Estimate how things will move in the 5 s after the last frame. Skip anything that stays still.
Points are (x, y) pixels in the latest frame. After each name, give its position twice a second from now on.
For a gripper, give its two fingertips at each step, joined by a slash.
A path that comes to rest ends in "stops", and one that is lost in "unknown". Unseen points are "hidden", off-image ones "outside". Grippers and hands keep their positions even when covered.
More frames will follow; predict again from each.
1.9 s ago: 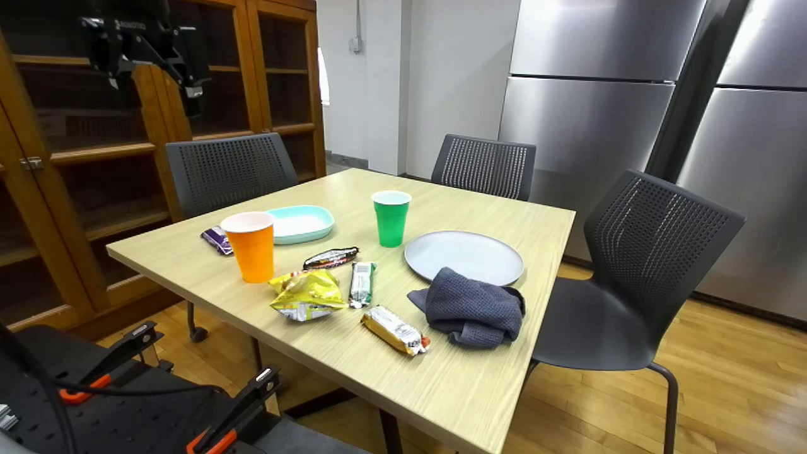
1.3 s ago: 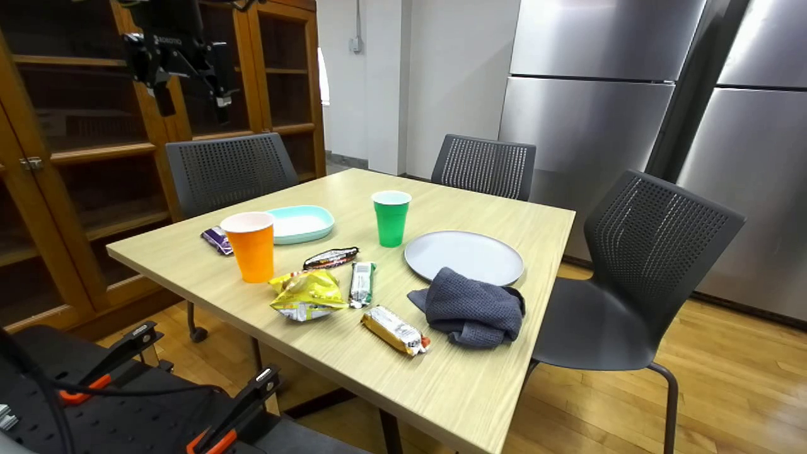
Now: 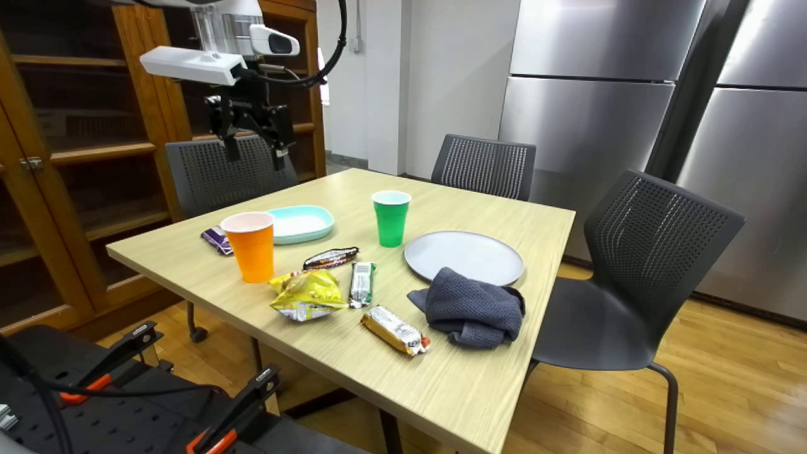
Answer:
orange cup: (252, 246) (252, 246) (252, 246) (252, 246) (252, 246) (252, 246) (253, 246) (256, 248) (258, 246) (260, 220) (276, 176)
gripper: (280, 168)/(236, 160) (284, 188)/(241, 180) (285, 204)/(243, 195) (286, 212)/(243, 204) (290, 217)/(247, 210) (297, 226)/(254, 221) (295, 234)/(262, 232) (282, 237)/(274, 236) (276, 229)/(274, 229) (262, 200)/(260, 199) (284, 153)/(282, 152)

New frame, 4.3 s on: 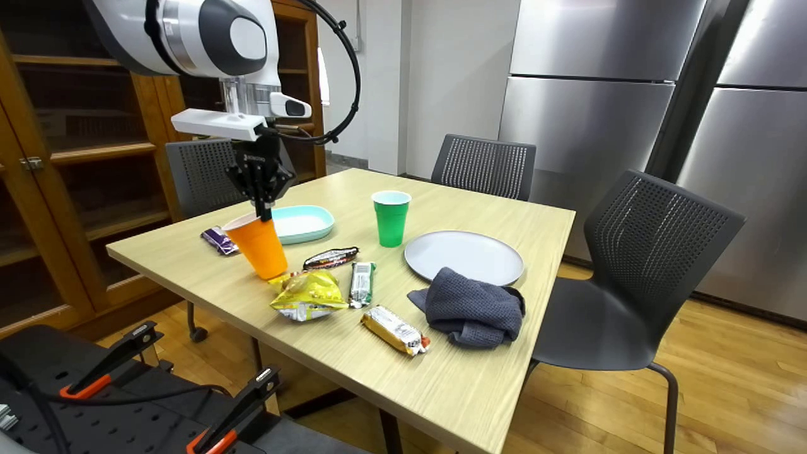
orange cup: (258, 243) (262, 194) (295, 157) (333, 130) (379, 126) (421, 135) (447, 153) (456, 178) (452, 196) (449, 209) (452, 217)
gripper: (266, 219)/(264, 219) (271, 172)/(268, 172) (301, 135)/(299, 135) (344, 109)/(342, 108) (392, 109)/(390, 107) (433, 120)/(432, 119) (470, 136)/(469, 135) (472, 166)/(471, 165) (461, 189)/(459, 188) (459, 201)/(458, 199) (460, 208)/(459, 207)

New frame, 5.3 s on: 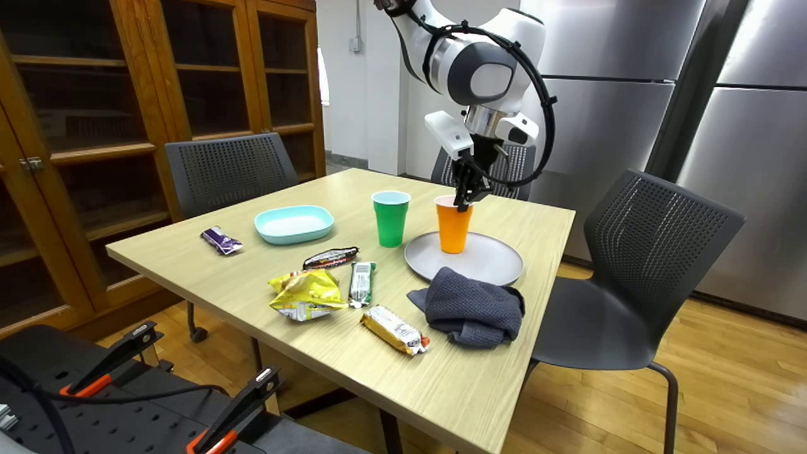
gripper: (462, 214)/(458, 209) (472, 210)/(457, 193) (477, 170)/(455, 149) (448, 157)/(427, 139) (452, 159)/(431, 141) (451, 162)/(430, 144) (440, 180)/(420, 162) (434, 190)/(413, 174) (423, 201)/(402, 186) (417, 214)/(395, 199) (411, 219)/(394, 207)

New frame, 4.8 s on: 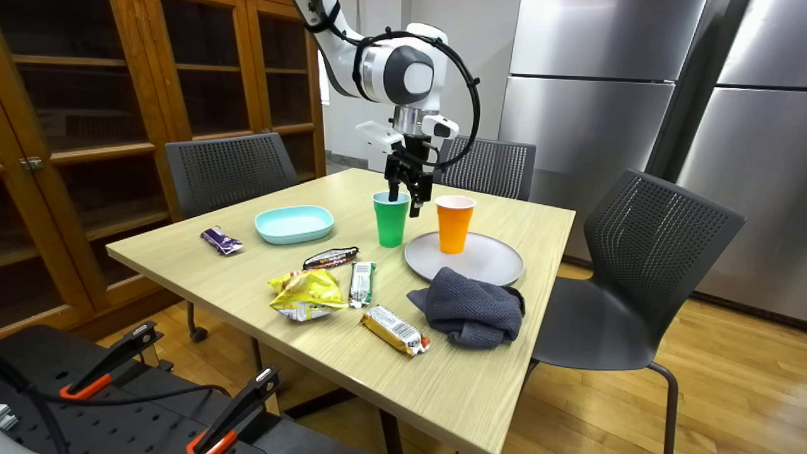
green cup: (391, 217) (392, 218) (392, 217) (392, 215) (394, 205) (401, 179) (414, 154) (436, 138) (470, 133) (489, 149) (497, 174)
gripper: (414, 218)/(393, 203) (407, 219)/(397, 212) (403, 215)/(402, 214) (402, 213)/(401, 212) (402, 202)/(401, 201) (412, 177)/(411, 176) (423, 152)/(422, 151) (445, 136)/(444, 135) (479, 130)/(478, 128) (502, 139)/(501, 138) (501, 176)/(501, 174)

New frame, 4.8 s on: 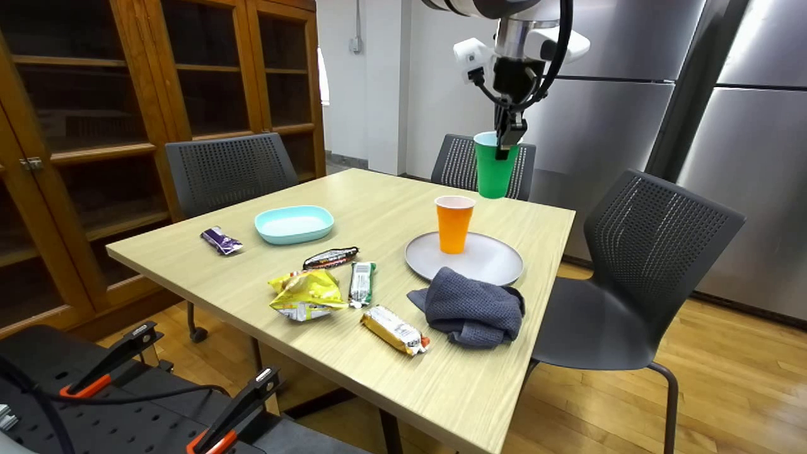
green cup: (496, 164) (499, 190) (495, 206) (489, 222) (485, 234) (483, 238) (479, 243) stops
gripper: (502, 162)/(501, 160) (503, 188)/(502, 187) (496, 209)/(496, 208) (493, 223)/(492, 222) (487, 232)/(487, 231) (485, 235)/(485, 234) (482, 239)/(481, 235) (479, 235)/(476, 219) (483, 207)/(473, 189) (461, 197)/(445, 180) (418, 204)/(398, 189)

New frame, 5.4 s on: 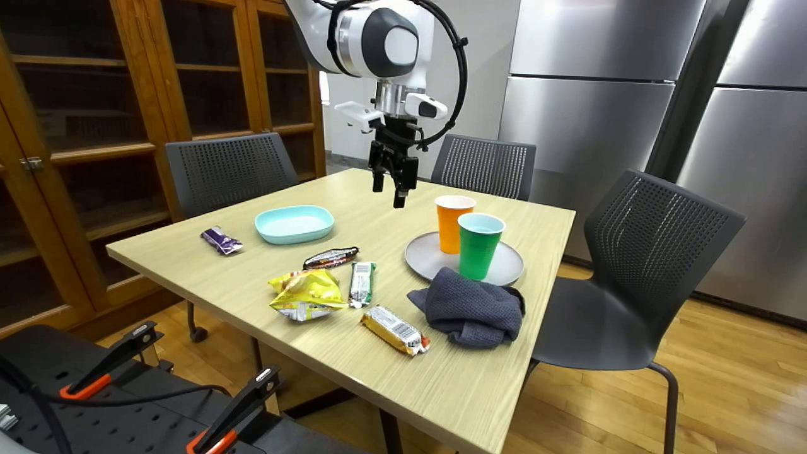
dark-wrapped candy bar: (330, 259) (330, 259) (330, 259) (330, 259) (330, 259) (330, 259) (330, 259) (331, 259) (334, 257) (338, 249) (342, 237)
gripper: (399, 208)/(378, 194) (400, 207)/(378, 193) (399, 208)/(377, 194) (388, 225)/(365, 210) (370, 240)/(344, 227) (353, 255)/(325, 241) (346, 261)/(317, 248) (343, 264)/(322, 255) (336, 264)/(331, 261) (343, 256)/(339, 254) (343, 236)/(339, 235)

